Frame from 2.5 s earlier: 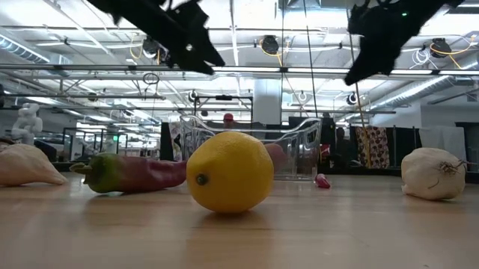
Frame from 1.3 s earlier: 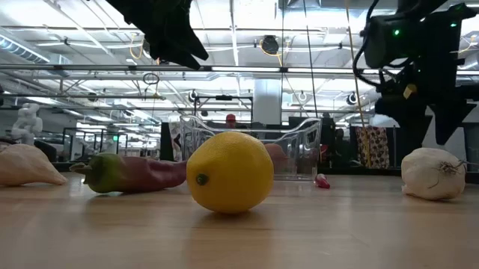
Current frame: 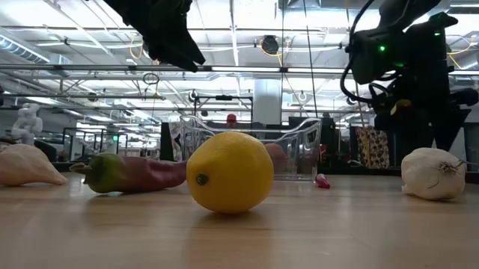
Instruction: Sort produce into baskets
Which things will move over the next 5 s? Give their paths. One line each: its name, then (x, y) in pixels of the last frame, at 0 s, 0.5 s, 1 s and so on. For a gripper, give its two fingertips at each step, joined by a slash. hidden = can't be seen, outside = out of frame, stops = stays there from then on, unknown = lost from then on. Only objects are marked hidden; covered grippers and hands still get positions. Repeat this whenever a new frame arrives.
green lime: hidden hidden hidden (355, 87) (320, 112) (285, 136) (279, 154) (280, 166) stops
robot's left gripper: (196, 70)/(202, 62) (196, 70)/(202, 62) (195, 71)/(201, 64) (198, 66)/(204, 63) (201, 63)/(207, 63) (200, 64)/(207, 63) (200, 64)/(207, 63) (199, 66)/(205, 65) (200, 69)/(205, 60) (196, 74)/(190, 58) (165, 113)/(173, 104)
robot's right gripper: (425, 167)/(445, 155) (442, 185)/(460, 174) (422, 175)/(432, 169) (340, 91)/(347, 96) (266, 66)/(274, 65) (265, 133)/(272, 132) (268, 135)/(276, 133) (272, 103)/(281, 105) (290, 55)/(292, 66) (296, 63)/(293, 71) (294, 56)/(292, 66)

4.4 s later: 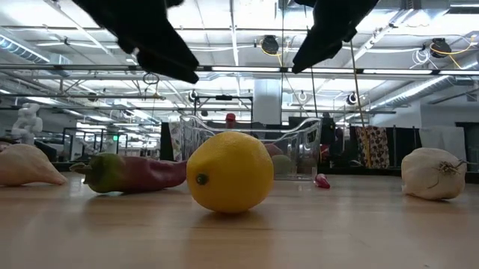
large red and green pepper: (133, 173) (133, 173) (133, 173) (133, 171) (135, 170) (140, 170) (153, 157) (184, 69) (225, 48) (230, 72) (226, 102)
robot's left gripper: (195, 79)/(194, 65) (170, 105)/(177, 94) (156, 128)/(168, 118) (146, 161)/(155, 163) (138, 179)/(140, 187) (140, 179)/(138, 187) (148, 171)/(146, 177) (182, 73)/(182, 77) (223, 39)/(229, 43) (228, 104)/(236, 104) (220, 121)/(230, 121)
robot's right gripper: (294, 64)/(292, 72) (294, 56)/(292, 66) (297, 55)/(293, 65) (298, 56)/(294, 66) (298, 56)/(294, 66) (299, 57)/(295, 67) (299, 57)/(295, 67) (303, 54)/(299, 65) (316, 33)/(308, 46) (321, 38)/(311, 46) (328, 52)/(318, 58)

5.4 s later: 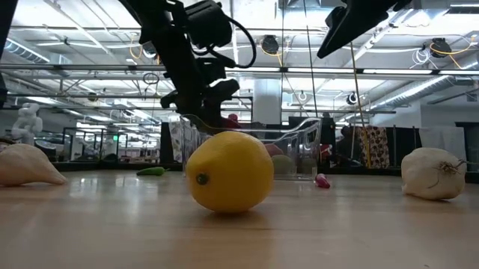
small red pepper: (322, 182) (322, 182) (322, 182) (322, 182) hidden (315, 179) (316, 179) (316, 179) (316, 179) (323, 180) (326, 171)
robot's left gripper: (208, 130)/(218, 131) (208, 129)/(222, 129) (183, 70)/(193, 71) (152, 86)/(161, 93) stops
robot's right gripper: (327, 51)/(318, 57) (325, 49)/(319, 58) (342, 85)/(340, 99) (320, 152)/(336, 163) (310, 186)/(325, 186) (333, 186)/(341, 184) (343, 163)/(353, 163) (303, 167)/(333, 172) (307, 186)/(334, 185) (323, 189)/(336, 186) (331, 186)/(337, 185)

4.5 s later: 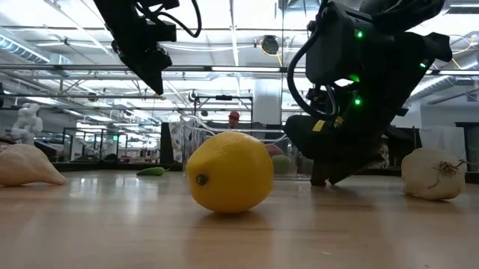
small red pepper: (323, 180) (326, 171) (324, 149) (307, 74) (285, 73) (277, 107) (287, 126) hidden hidden hidden hidden
robot's left gripper: (152, 85)/(161, 93) (152, 85)/(161, 93) (152, 85)/(161, 93) (152, 83)/(160, 91) (142, 76)/(151, 87) (140, 88)/(150, 98) (148, 137)/(154, 141) (144, 154)/(148, 157) (147, 159)/(147, 164) (152, 167)/(150, 174) (152, 170)/(150, 174)
robot's right gripper: (323, 189)/(336, 186) (331, 186)/(337, 185) (338, 157)/(342, 157) (314, 71)/(316, 74) (283, 67)/(286, 68) (281, 109)/(283, 109) (286, 122)/(288, 122) (284, 120)/(290, 119) (285, 102)/(290, 101) stops

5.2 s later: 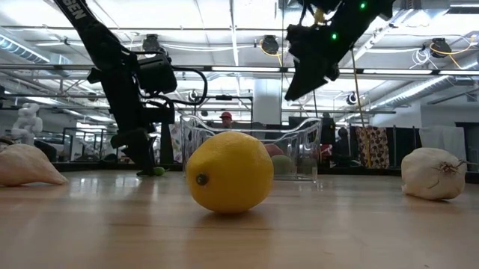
small green pepper: (151, 172) (151, 172) (151, 172) (151, 172) (151, 172) (151, 172) (159, 156) (195, 78) hidden hidden hidden
robot's left gripper: (152, 171)/(150, 174) (152, 161)/(151, 163) (155, 146)/(154, 147) (152, 156)/(148, 160) (151, 169)/(145, 175) (151, 172)/(149, 174) (152, 165)/(150, 167) (197, 79)/(197, 79) (229, 103)/(230, 103) (226, 126)/(229, 128) (217, 72)/(218, 70)
robot's right gripper: (286, 99)/(290, 99) (312, 45)/(313, 52) (420, 22)/(406, 42) (442, 63)/(422, 78) (446, 52)/(424, 70) (446, 52)/(424, 70) (446, 51)/(424, 70) (432, 52)/(413, 68) (444, 49)/(425, 69) (443, 52)/(425, 71) outside

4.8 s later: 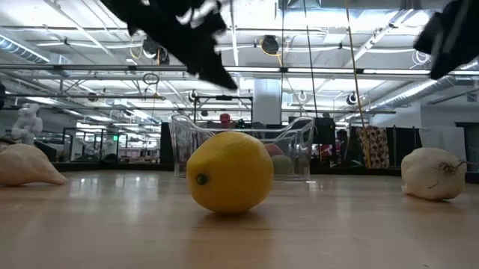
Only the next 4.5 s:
garlic bulb with dark roots: (433, 174) (433, 174) (433, 174) (433, 174) (433, 174) (433, 174) (432, 174) (426, 158) (357, 101) (296, 74)
robot's left gripper: (232, 88)/(235, 88) (192, 63)/(192, 61) (146, 102)/(146, 105) (149, 126)/(148, 126) (169, 127)/(168, 125) (171, 125)/(170, 123) (171, 121)/(169, 117) (170, 117)/(168, 114) (167, 119)/(166, 116) (166, 110)/(164, 107)
robot's right gripper: (458, 59)/(439, 78) (458, 94)/(434, 113) (434, 157)/(422, 160) (435, 170)/(428, 166) (443, 173)/(431, 165) (446, 173)/(428, 164) (442, 171)/(431, 165) (452, 158)/(438, 157) (377, 97)/(369, 100) (293, 64)/(295, 54)

